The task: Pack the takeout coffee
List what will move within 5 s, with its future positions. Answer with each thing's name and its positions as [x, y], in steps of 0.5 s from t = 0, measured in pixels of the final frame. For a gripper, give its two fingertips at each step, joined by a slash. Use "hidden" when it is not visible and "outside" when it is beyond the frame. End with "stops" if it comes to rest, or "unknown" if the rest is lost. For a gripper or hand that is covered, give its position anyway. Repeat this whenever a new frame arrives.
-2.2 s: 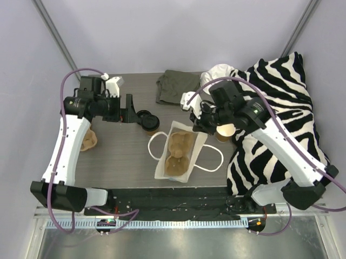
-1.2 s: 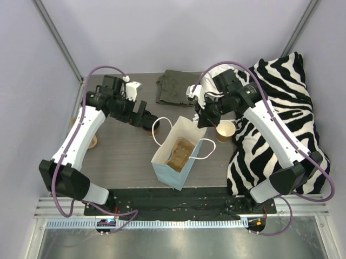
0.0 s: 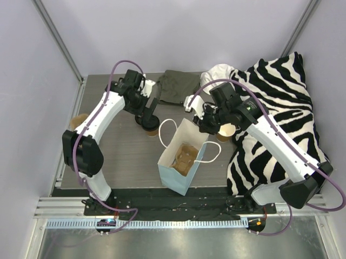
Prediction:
brown coffee cup with black lid: [151, 125] [151, 125] [151, 125] [151, 125] [151, 125] [151, 125] [151, 125] [151, 125] [149, 125] [153, 116] [161, 98]
robot's left gripper: [134, 113]/[151, 120] [141, 115]/[156, 124] [143, 117]/[158, 125] [144, 119]/[157, 126] [144, 120]/[157, 127] [145, 120]/[157, 127] [145, 120]/[156, 127] [145, 119]/[157, 127] [145, 119]/[156, 127] [133, 85]/[146, 92] [139, 81]/[152, 93]
robot's right gripper: [200, 131]/[201, 127] [200, 133]/[205, 120] [200, 131]/[206, 115] [201, 130]/[208, 114] [201, 130]/[208, 113] [200, 124]/[208, 106] [200, 123]/[209, 105] [200, 123]/[209, 105] [201, 121]/[211, 104] [200, 121]/[211, 104] [197, 124]/[208, 109]

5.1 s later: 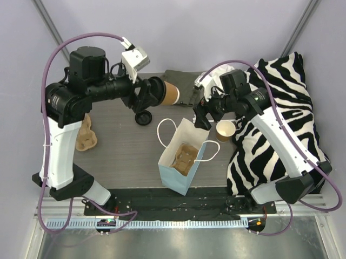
light blue paper bag: [183, 156] [183, 156] [182, 156] [180, 155] [176, 145] [171, 145] [174, 147] [177, 150] [177, 152] [179, 154] [178, 154]
brown pulp cup carrier: [183, 161] [183, 161] [183, 161] [182, 160] [175, 151] [170, 148] hidden hidden [173, 154] hidden [176, 158]
brown coffee cup with black lid: [164, 92] [181, 121] [180, 136] hidden hidden hidden hidden hidden hidden hidden hidden
robot's left gripper: [147, 85]/[158, 100] [172, 114]/[178, 133] [176, 126]/[178, 145] [177, 129]/[179, 147] [176, 128]/[178, 147] [175, 131]/[177, 149] [170, 140]/[171, 157] [171, 140]/[172, 157] [170, 139]/[172, 157] [171, 142]/[172, 160] [171, 143]/[172, 160]
robot's right gripper: [196, 125]/[206, 111] [196, 123]/[201, 116] [195, 128]/[201, 118] [198, 126]/[198, 125] [199, 131]/[199, 131] [197, 132]/[197, 132] [194, 133]/[198, 128] [194, 132]/[196, 130] [196, 135]/[198, 131] [189, 134]/[198, 118] [185, 131]/[186, 125]

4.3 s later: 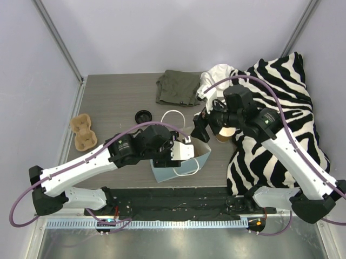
light blue paper bag: [180, 154] [178, 154] [176, 154] [169, 152] [167, 154] [168, 154] [169, 154] [169, 155] [169, 155] [170, 152] [169, 146]
brown pulp cup carrier: hidden hidden [175, 156] [169, 150] [168, 149] [168, 148] [168, 148] [168, 148] [168, 148] hidden [169, 151]
robot's left gripper: [170, 141]/[171, 159] [171, 143]/[172, 160] [169, 141]/[171, 158] [163, 140]/[165, 156] [164, 144]/[167, 159] [168, 143]/[170, 159] [172, 140]/[173, 155] stops
robot's right gripper: [192, 134]/[202, 119] [185, 135]/[190, 119] [182, 128]/[182, 128] [181, 134]/[181, 134] [180, 133]/[180, 133] [181, 133]/[181, 132] [181, 132]/[181, 132] [180, 133]/[180, 133] [179, 136]/[179, 135] [177, 134]/[177, 134] [177, 130]/[177, 130]

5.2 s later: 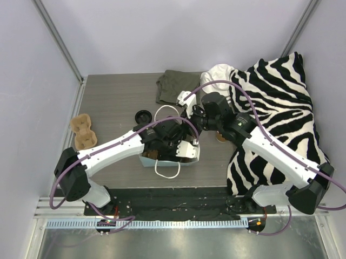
robot's left gripper: [172, 143]/[169, 158] [174, 144]/[171, 158] [174, 143]/[172, 157] [175, 142]/[173, 156] [175, 141]/[174, 156] [175, 141]/[174, 157] [175, 139]/[174, 157] [174, 138]/[172, 158] [173, 136]/[172, 156] [174, 135]/[172, 156] [172, 132]/[171, 153]
robot's right gripper: [179, 129]/[179, 129] [179, 129]/[179, 129] [179, 127]/[179, 127] [180, 125]/[180, 125] [182, 122]/[182, 122] [181, 122]/[182, 122] [182, 121]/[182, 121] [181, 120]/[181, 120] [183, 120]/[183, 120] stops

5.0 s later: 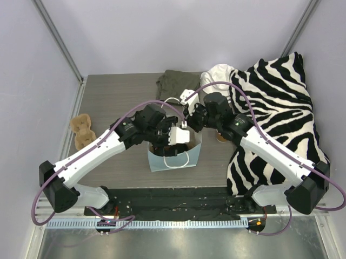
light blue paper bag: [174, 144] [173, 141] [171, 139] [168, 135] [163, 134] stops
brown coffee cup with black lid: [180, 150] [179, 148] [178, 146] [175, 143] [172, 142] stops
white wrapped straw: hidden hidden hidden hidden [215, 121] [215, 121] [215, 121] [215, 121] [215, 121] [214, 123] [214, 111]
robot's left gripper: [172, 132]/[171, 153] [166, 115]/[170, 138] [159, 103]/[169, 124] [134, 94]/[151, 104] [130, 100]/[147, 106] [125, 100]/[141, 102] [113, 104]/[129, 102] [113, 108]/[129, 105] stops
robot's right gripper: [184, 120]/[184, 120] [185, 120]/[185, 120] [185, 119]/[185, 119] [179, 115]/[179, 115] [172, 113]/[180, 102] [210, 90]/[220, 77] [209, 111]/[212, 104] [204, 123]/[205, 118] [204, 122]/[205, 117] [204, 122]/[204, 122] [202, 111]/[202, 111]

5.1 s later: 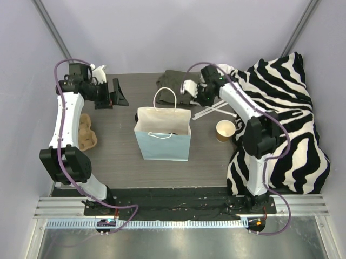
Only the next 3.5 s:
white wrapped straw: [214, 109] [211, 52] [177, 76] [157, 100] [165, 113] [167, 121] [163, 124] [159, 127]
robot's left gripper: [113, 107]/[128, 104] [109, 106]/[124, 104] [106, 108]/[122, 105] [109, 117]/[124, 114] [111, 117]/[125, 114] [111, 115]/[125, 112] [107, 101]/[122, 99] [98, 96]/[115, 94]
robot's right gripper: [203, 105]/[203, 105] [203, 47]/[203, 47] [169, 68]/[169, 68] [149, 92]/[149, 92] [158, 112]/[158, 111] [158, 113]/[161, 104] [155, 80]/[169, 60] [208, 78]/[227, 72]

